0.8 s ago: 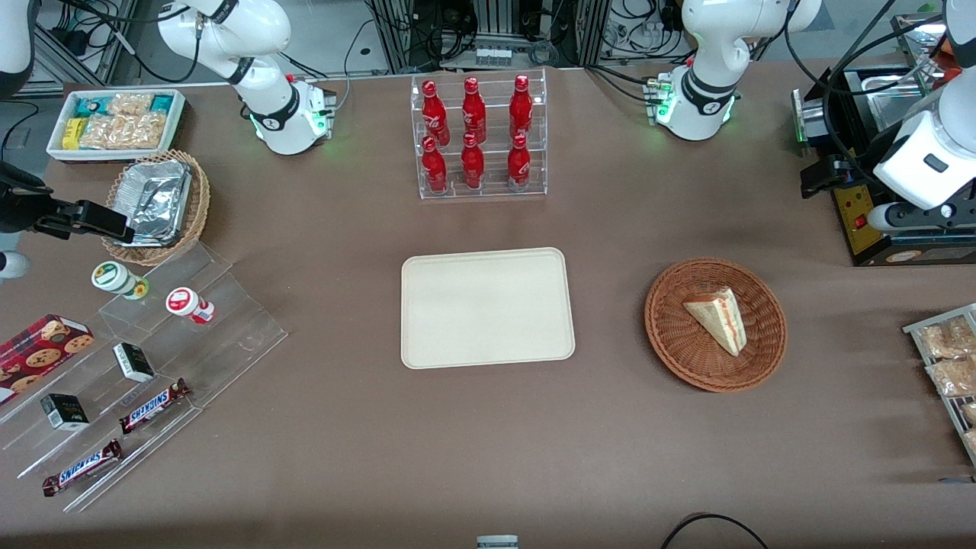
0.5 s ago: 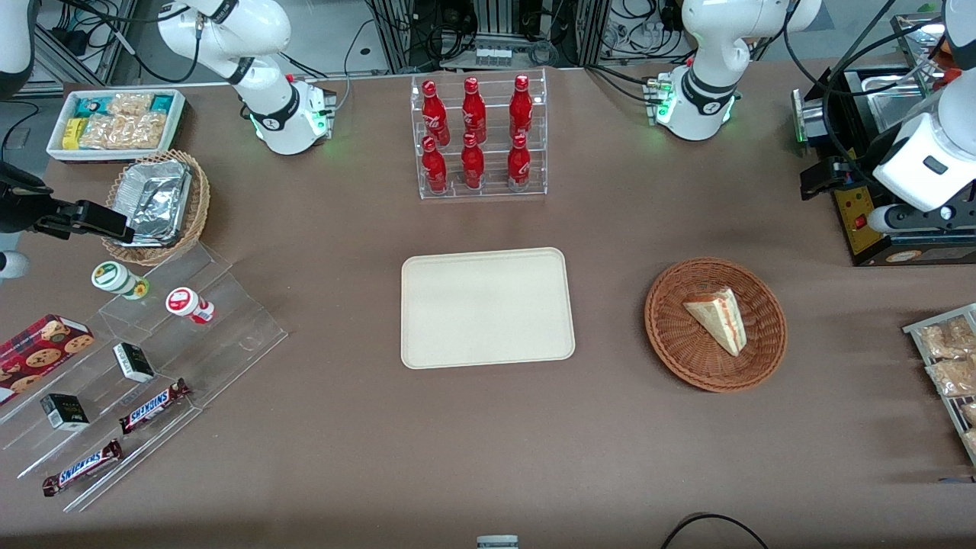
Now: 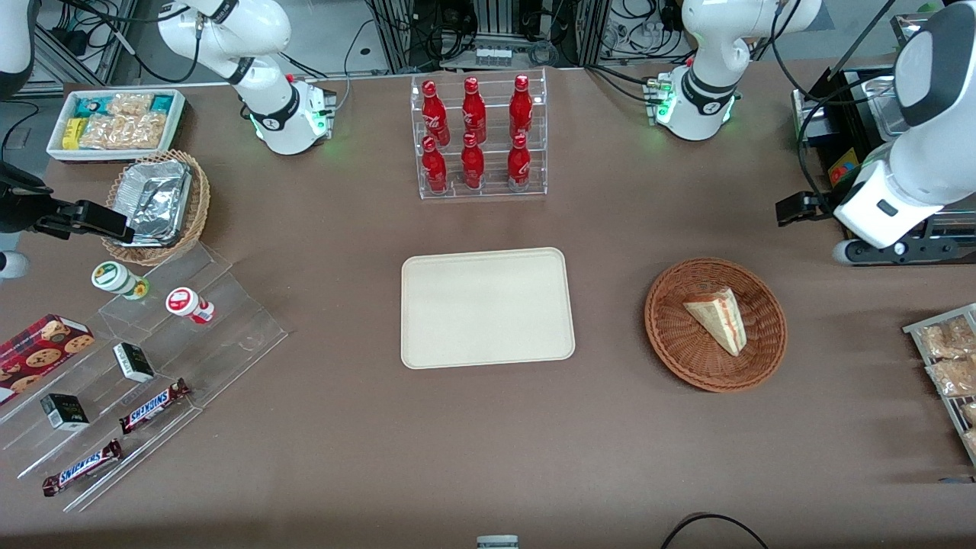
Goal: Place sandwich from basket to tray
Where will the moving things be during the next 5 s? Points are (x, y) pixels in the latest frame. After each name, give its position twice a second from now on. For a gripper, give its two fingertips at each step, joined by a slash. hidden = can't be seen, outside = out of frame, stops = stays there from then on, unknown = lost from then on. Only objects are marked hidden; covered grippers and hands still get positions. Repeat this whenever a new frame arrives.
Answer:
triangular sandwich: (718, 319) (718, 319) (718, 319) (718, 319) (718, 319) (718, 319) (718, 319) (716, 321) (668, 320) (593, 315) (525, 310)
gripper: (782, 221)/(840, 218) (750, 249)/(803, 248) (732, 275)/(780, 271) (723, 306)/(763, 289) (715, 313)/(748, 290) (705, 315)/(737, 293) (704, 313)/(727, 299) (714, 311)/(722, 307) (674, 302)/(681, 301) (587, 294)/(593, 293) (516, 284)/(523, 284)

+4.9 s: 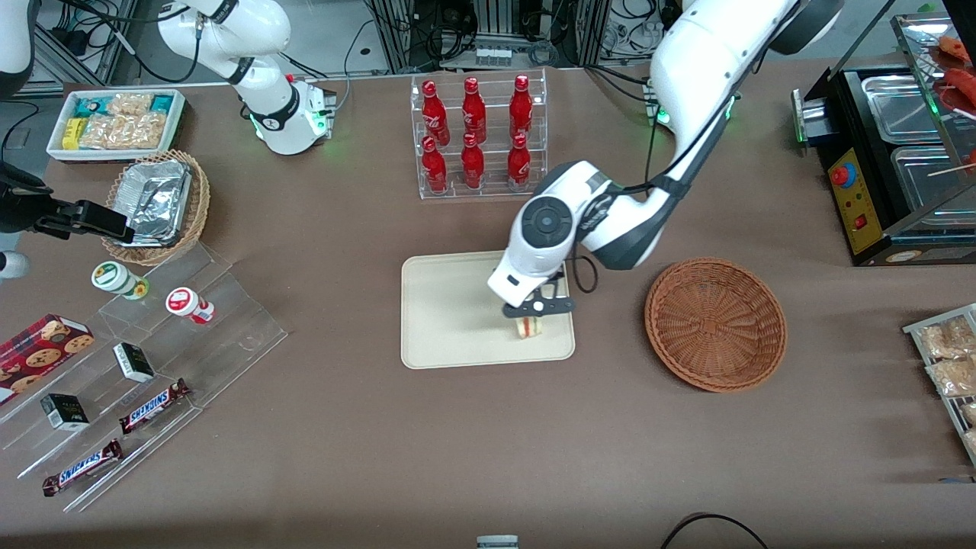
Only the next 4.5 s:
triangular sandwich: (526, 310) (516, 309) (506, 309) (496, 308) stops
gripper: (523, 285)/(529, 285) (496, 290)/(502, 289) (489, 290)/(495, 289) (482, 292)/(504, 288) (470, 297)/(511, 289) (484, 295)/(528, 289) (560, 313)/(609, 306) (636, 305)/(688, 302) (696, 265)/(750, 268) (758, 217)/(816, 221)

